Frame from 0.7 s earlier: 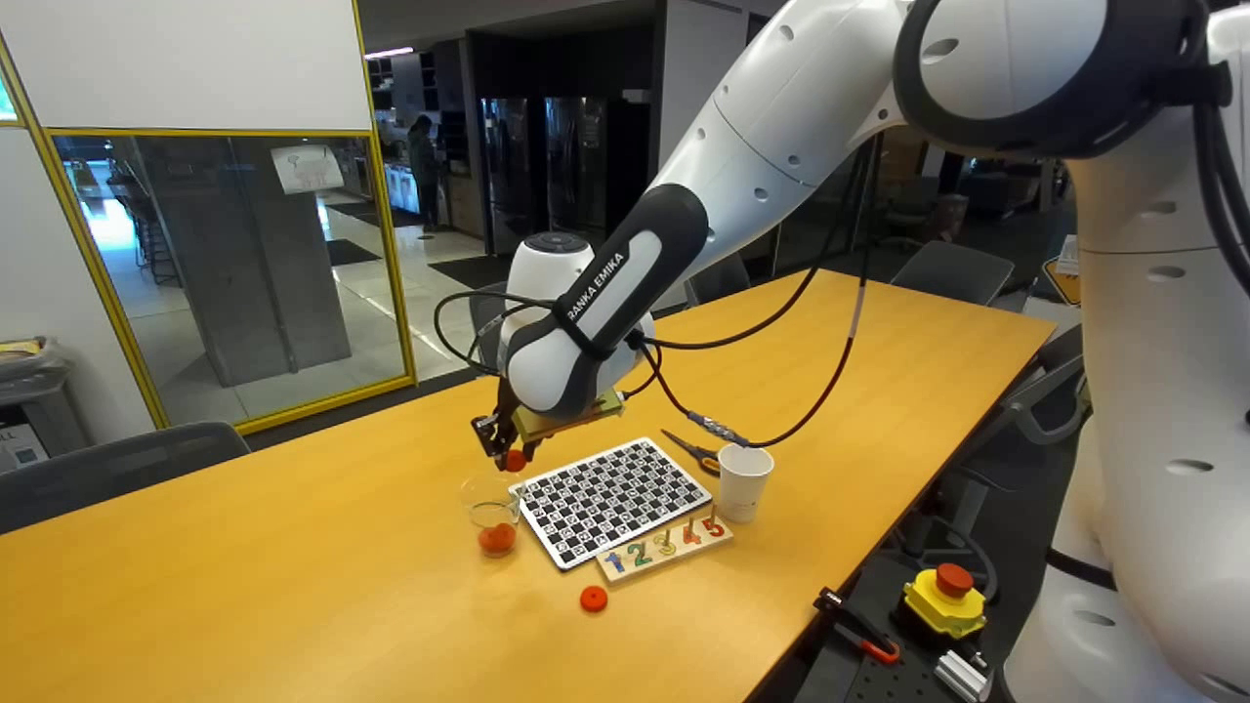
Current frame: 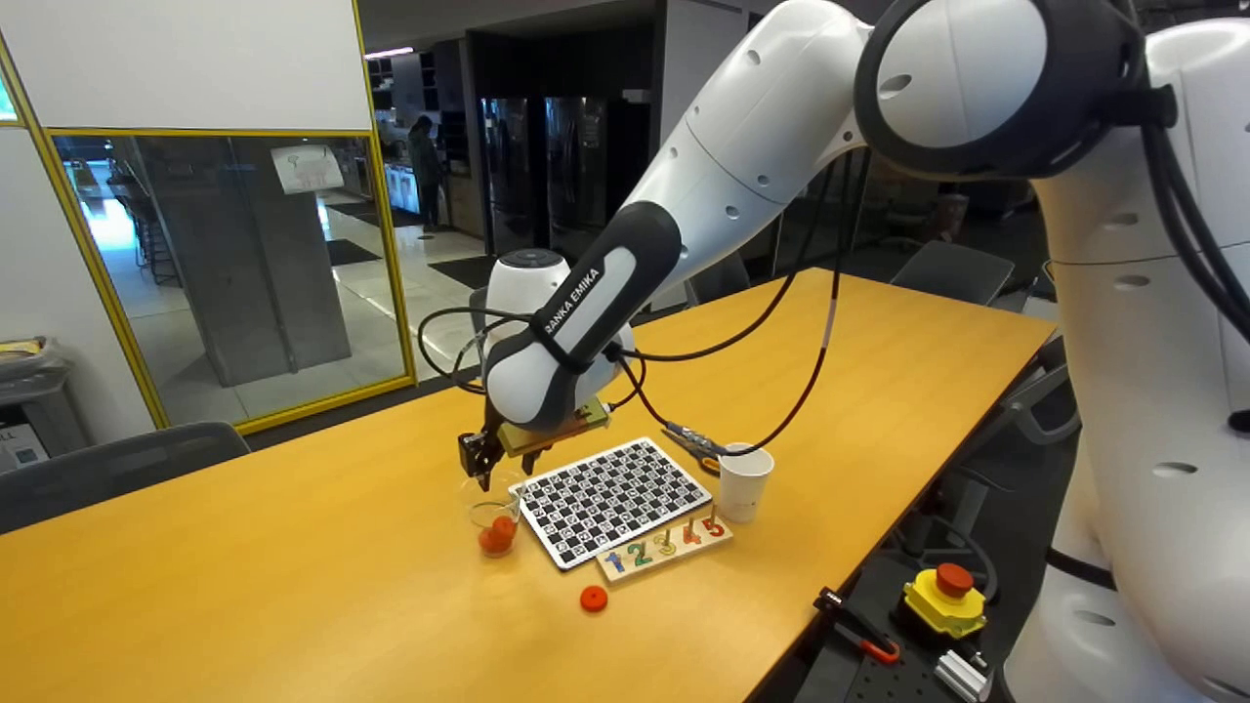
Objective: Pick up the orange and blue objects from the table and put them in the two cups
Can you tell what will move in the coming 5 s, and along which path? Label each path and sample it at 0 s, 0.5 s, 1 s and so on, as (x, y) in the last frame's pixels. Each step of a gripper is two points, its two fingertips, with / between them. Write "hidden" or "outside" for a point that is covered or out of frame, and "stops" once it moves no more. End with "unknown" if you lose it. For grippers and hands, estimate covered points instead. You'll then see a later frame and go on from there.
orange ring: (594, 598) (594, 598) (594, 598) (594, 598) (594, 598) (594, 598) (594, 598) (594, 598) (594, 598) (591, 594) (569, 536)
gripper: (524, 471)/(485, 486) (553, 462)/(501, 485) (610, 486)/(567, 518) (618, 526)/(598, 570) (599, 561)/(604, 612) (578, 580)/(605, 628) (572, 576)/(606, 621) (575, 580)/(611, 624) (579, 586)/(611, 625) (581, 589)/(597, 609) (567, 532)/(580, 552)

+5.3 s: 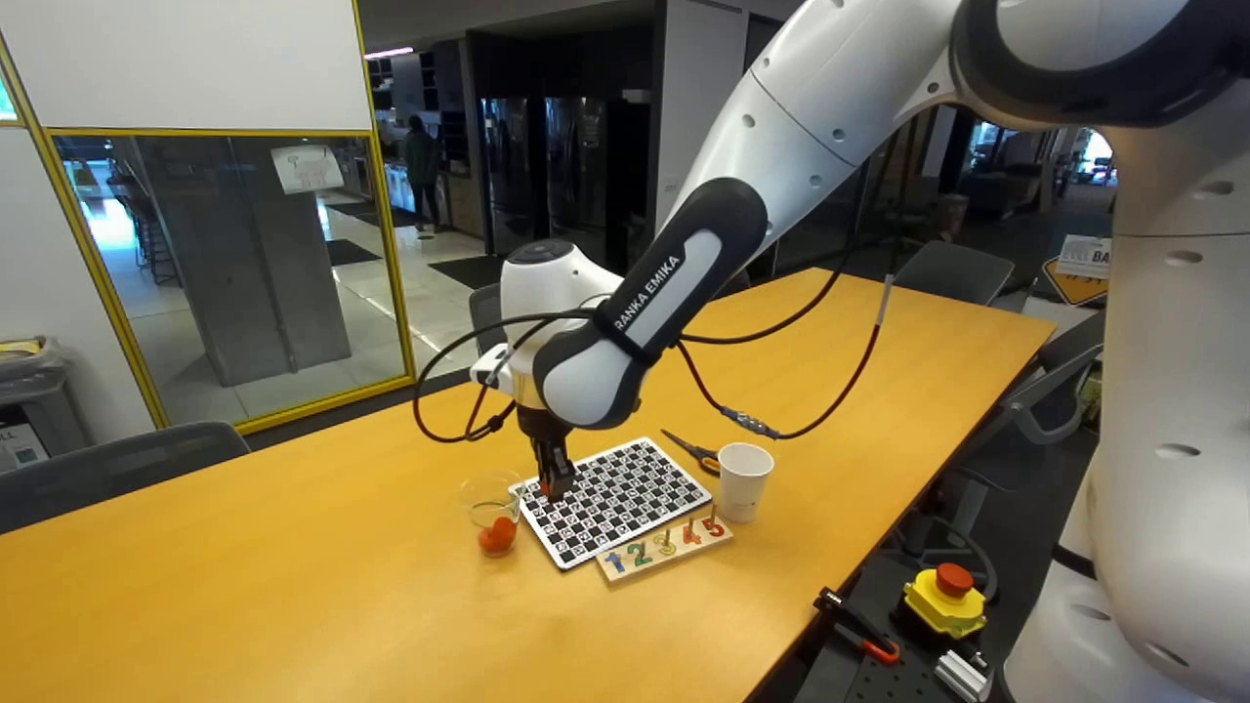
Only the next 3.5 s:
orange ring: (551, 488) (520, 471) (494, 484) (494, 498) (494, 511) (494, 521) stops
gripper: (546, 480)/(555, 500) (517, 462)/(524, 482) (491, 470)/(495, 489) (485, 473)/(489, 493) (515, 451)/(512, 491) (599, 390)/(579, 427) (711, 364)/(675, 399) (761, 376)/(718, 402)

